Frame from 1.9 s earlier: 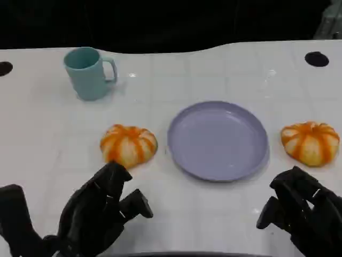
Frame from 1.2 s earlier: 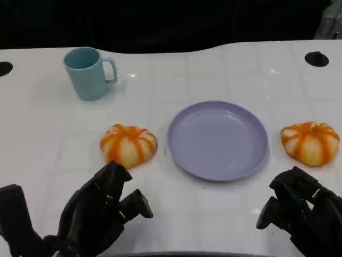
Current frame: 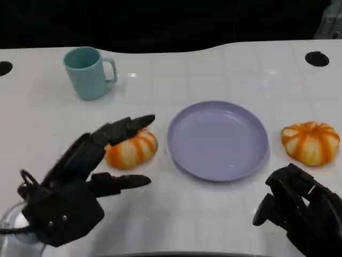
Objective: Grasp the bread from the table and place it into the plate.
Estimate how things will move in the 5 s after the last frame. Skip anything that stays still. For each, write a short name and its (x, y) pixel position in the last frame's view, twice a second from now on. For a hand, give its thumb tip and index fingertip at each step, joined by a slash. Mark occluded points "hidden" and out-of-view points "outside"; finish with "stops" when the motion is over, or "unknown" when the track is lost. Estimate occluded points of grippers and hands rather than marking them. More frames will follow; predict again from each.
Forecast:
orange striped bread: (129, 146) (129, 146) (129, 146) (129, 146) (128, 145) (127, 143) (124, 141) (132, 133) (157, 114) (182, 95) (212, 93)
left black robot hand: (150, 181)/(154, 117) (126, 178)/(149, 114) (119, 172)/(141, 117) (115, 167)/(138, 117) (112, 165)/(134, 120) (109, 164)/(131, 125) (107, 163)/(130, 131) (116, 156)/(139, 126) (140, 137)/(163, 106) (165, 118)/(187, 86) (191, 116)/(216, 82)

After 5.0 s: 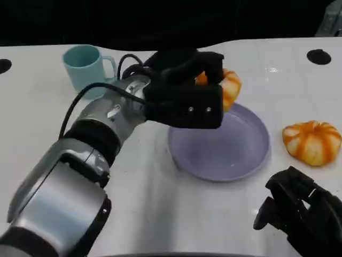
orange striped bread: (212, 93) (220, 112) (218, 126) (216, 135) (214, 144) (213, 149) stops
left black robot hand: (191, 116)/(216, 82) (200, 134)/(228, 97) (202, 147)/(226, 109) (210, 139)/(228, 98) (218, 131)/(231, 86) (223, 121)/(231, 78) (212, 122)/(214, 84) (187, 143)/(177, 105) (169, 163)/(152, 125) (162, 181)/(143, 143) (155, 199)/(135, 161)
right black robot hand: (256, 228)/(267, 186) (255, 232)/(266, 191) (254, 235)/(266, 194) (254, 235)/(266, 194) (255, 235)/(266, 193) (255, 234)/(267, 193) (255, 233)/(267, 192) stops

